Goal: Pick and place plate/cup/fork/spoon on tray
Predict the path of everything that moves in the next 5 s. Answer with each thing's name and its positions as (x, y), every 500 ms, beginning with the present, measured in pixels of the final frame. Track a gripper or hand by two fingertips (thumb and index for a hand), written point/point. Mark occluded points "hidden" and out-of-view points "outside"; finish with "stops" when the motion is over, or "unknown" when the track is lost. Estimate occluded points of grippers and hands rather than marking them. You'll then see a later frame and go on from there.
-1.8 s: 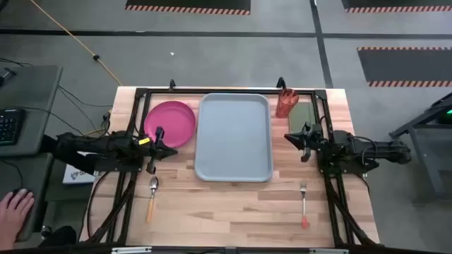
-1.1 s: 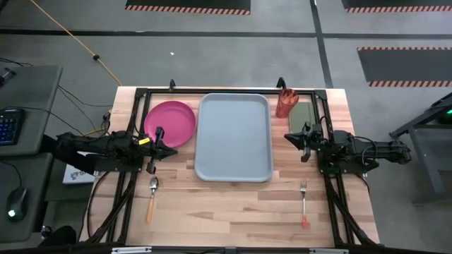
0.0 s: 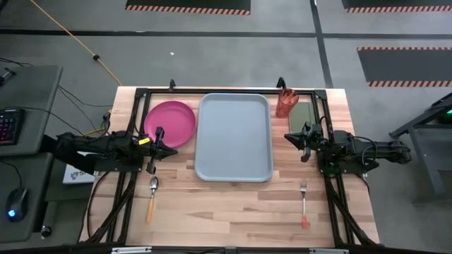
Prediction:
robot's right gripper: (285, 136)/(285, 136) (285, 136)/(285, 136) (285, 136)/(285, 136) (285, 136)/(285, 136) (285, 136)/(285, 136) (285, 136)/(285, 136) (286, 132)/(286, 132) (317, 100)/(317, 100) (299, 88)/(300, 88) (302, 88)/(311, 88) (293, 95)/(301, 95)

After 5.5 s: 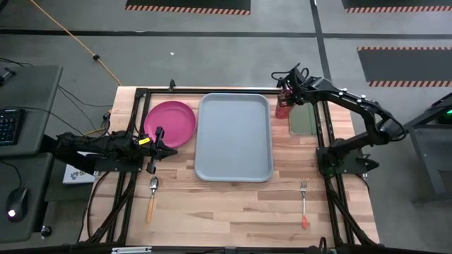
red translucent cup: (285, 104) (274, 125) (263, 146) (258, 157) (257, 160) (256, 161) stops
robot's right gripper: (290, 101)/(296, 100) (294, 92)/(294, 92) (269, 126)/(269, 126) (265, 148)/(265, 148) (258, 152)/(258, 152) (258, 152)/(259, 152) (257, 153)/(258, 152) (257, 155)/(258, 152) (256, 154)/(258, 144) (276, 152)/(280, 142) (300, 178)/(309, 173)

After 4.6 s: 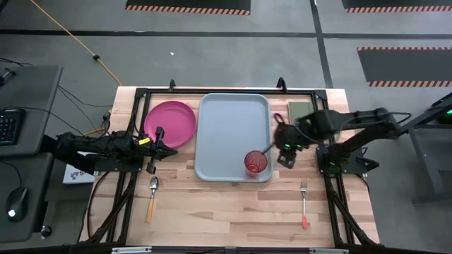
fork with red handle: (304, 205) (304, 205) (304, 205) (304, 205) (304, 204) (306, 192) (298, 152) (279, 115) (245, 103) (226, 108) (227, 108)
robot's right gripper: (282, 153)/(287, 143) (301, 183)/(310, 180) (301, 196)/(310, 194) (299, 199)/(309, 198) (303, 197)/(305, 197) (301, 190)/(301, 190) (300, 152)/(300, 152) (275, 106)/(275, 106) (239, 96)/(239, 96) (226, 102)/(226, 102) (243, 106)/(243, 106)

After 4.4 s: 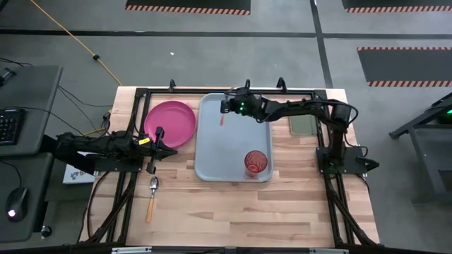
robot's right gripper: (225, 102)/(225, 102) (238, 105)/(238, 105) (248, 106)/(248, 106) (230, 103)/(231, 103) (232, 104)/(233, 104) (232, 104)/(233, 105) (230, 105)/(231, 106) (231, 107)/(232, 107) (230, 108)/(230, 108) (233, 103)/(238, 101) (240, 107)/(246, 102)

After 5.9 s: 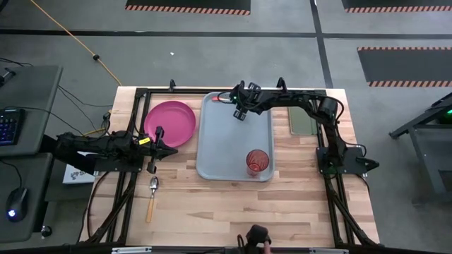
fork with red handle: (232, 101) (232, 100) (232, 100) (232, 100) (232, 100) (231, 100) (230, 105) (231, 110) stops
robot's right gripper: (240, 103)/(244, 97) (243, 100)/(243, 100) (244, 104)/(244, 104) (242, 104)/(242, 103) (241, 108)/(245, 100) (243, 102)/(245, 98) (244, 103)/(244, 103) (247, 121)/(247, 121) (246, 115)/(246, 115) (247, 113)/(247, 113) (247, 111)/(248, 110)

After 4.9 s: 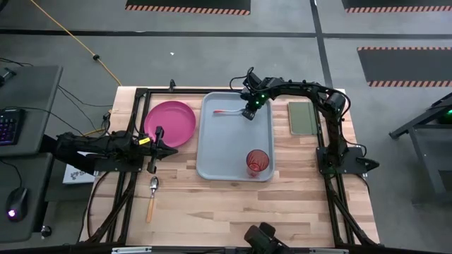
human hand on the right: outside outside outside outside (268, 252)/(275, 248) (263, 248)/(267, 240) (264, 246)/(268, 237) outside outside outside outside
robot's left gripper: (178, 152)/(178, 152) (178, 152)/(178, 152) (178, 152)/(178, 152) (178, 152)/(178, 152) (178, 152)/(178, 152) (178, 152)/(178, 152) (178, 152)/(178, 152) (178, 152)/(178, 152) (178, 152)/(178, 152) (176, 148)/(176, 148) (179, 126)/(181, 132)
robot's right gripper: (246, 111)/(247, 111) (245, 109)/(247, 106) (244, 105)/(246, 101) (239, 113)/(239, 113) (243, 111)/(243, 111) (241, 106)/(241, 106) (238, 104)/(238, 104) (226, 121)/(226, 121) (256, 131)/(256, 131) (262, 118)/(262, 118) (263, 117)/(263, 117)

